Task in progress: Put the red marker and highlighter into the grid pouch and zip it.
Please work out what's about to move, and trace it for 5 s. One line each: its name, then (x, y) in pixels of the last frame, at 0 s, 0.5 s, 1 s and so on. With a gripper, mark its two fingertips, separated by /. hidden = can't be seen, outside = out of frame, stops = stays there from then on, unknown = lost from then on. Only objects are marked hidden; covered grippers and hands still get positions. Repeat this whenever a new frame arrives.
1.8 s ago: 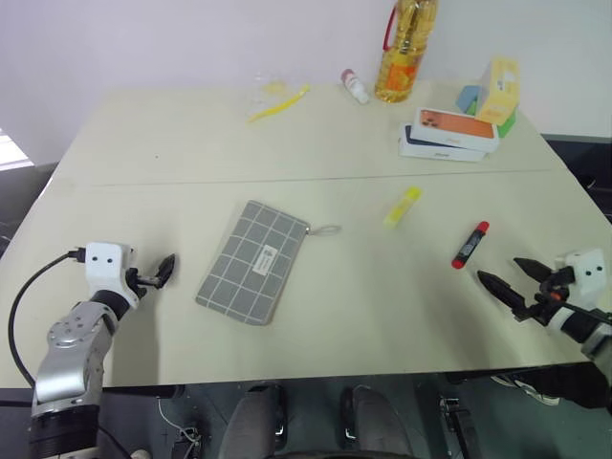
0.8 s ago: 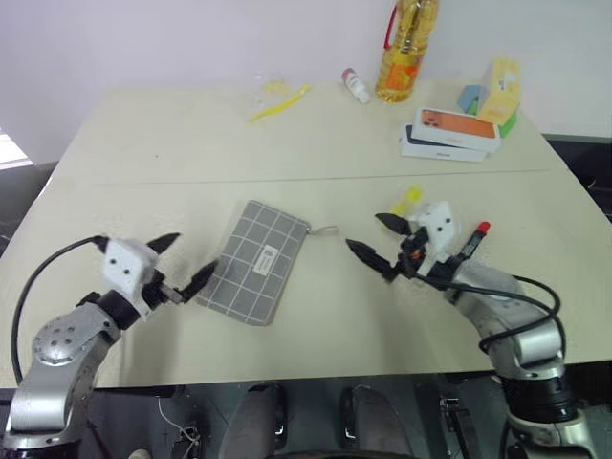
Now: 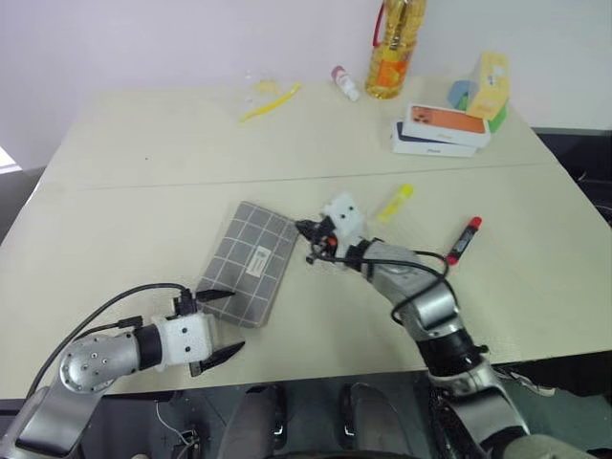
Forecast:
grey grid pouch: (247, 264) (245, 265) (245, 265) (242, 256) (245, 246) (254, 245) (264, 242) (280, 224) (295, 208) stops
left gripper: (235, 293)/(245, 341) (239, 284)/(250, 330) (243, 274)/(245, 303) (244, 271)/(240, 284) (240, 265)/(237, 274) (246, 264)/(243, 274) (254, 261)/(251, 270) (271, 242)/(269, 251) (286, 224)/(286, 232) (284, 222)/(284, 230) (281, 224)/(282, 232)
right gripper: (295, 223)/(299, 221) (284, 233)/(289, 229) (280, 237)/(285, 232) (283, 235)/(287, 231) (295, 225)/(299, 224) (304, 227)/(308, 225) (307, 233)/(311, 230) (288, 247)/(291, 243) (279, 256)/(286, 243) (324, 236)/(343, 212) (376, 204)/(404, 195)

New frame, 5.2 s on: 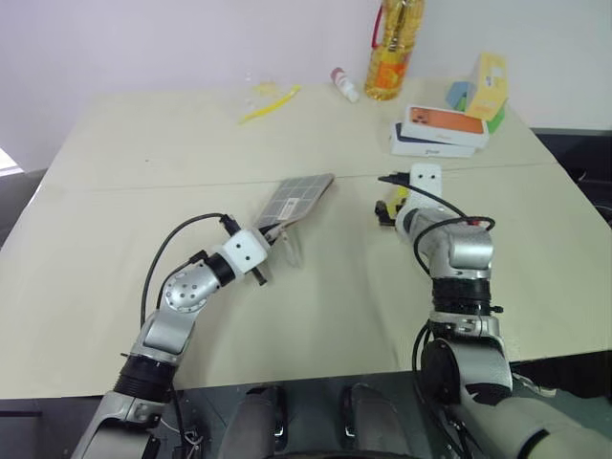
grey grid pouch: (293, 206) (294, 207) (305, 197) (308, 199) (308, 198) (311, 212) (316, 229) (327, 233) (346, 222) (362, 218) (356, 217)
yellow highlighter: (394, 204) (399, 204) (372, 183) (353, 190) (366, 183) (355, 207) (338, 235) (338, 239) (353, 223) (371, 219) (364, 218)
red and black marker: (463, 241) (460, 239) (460, 239) (465, 241) (465, 241) (465, 241) (465, 241) (467, 242) (473, 246) (473, 246) (477, 240)
left gripper: (281, 223)/(282, 231) (281, 224)/(282, 232) (282, 219)/(286, 225) (284, 223)/(288, 229) (284, 223)/(288, 229) (287, 231)/(289, 238) (291, 241)/(289, 250) (298, 241)/(297, 250) (314, 230)/(314, 240) (332, 232)/(333, 240) (326, 232)/(328, 240)
right gripper: (379, 202)/(407, 199) (391, 208)/(404, 207) (369, 194)/(382, 186) (351, 203)/(364, 189) (363, 197)/(378, 185) (355, 218)/(364, 204) (342, 245)/(344, 228) (345, 246)/(354, 219) (375, 224)/(402, 178) (463, 252)/(493, 245) (471, 251)/(484, 249)

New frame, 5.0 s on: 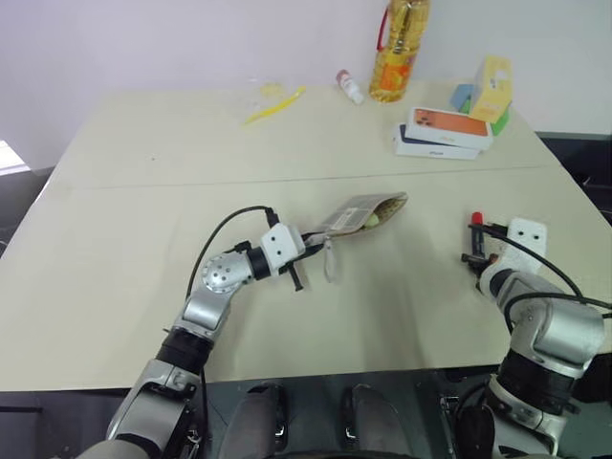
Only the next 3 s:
grey grid pouch: (356, 217) (323, 201) (327, 212) (350, 234) (351, 225) (343, 185) (340, 183)
yellow highlighter: (364, 218) (328, 201) (335, 212) hidden hidden hidden hidden
red and black marker: (477, 240) (400, 201) (381, 212) (371, 238) hidden hidden hidden
left gripper: (326, 232)/(328, 240) (286, 219)/(291, 225) (292, 226)/(296, 233) (313, 239)/(314, 251) (310, 233)/(314, 243) (314, 202)/(318, 208) (312, 199)/(317, 205)
right gripper: (471, 251)/(484, 249) (417, 216)/(423, 208) (403, 223)/(406, 214) (365, 242)/(371, 229) (352, 230)/(375, 176) (316, 221)/(347, 196) (316, 217)/(324, 213)

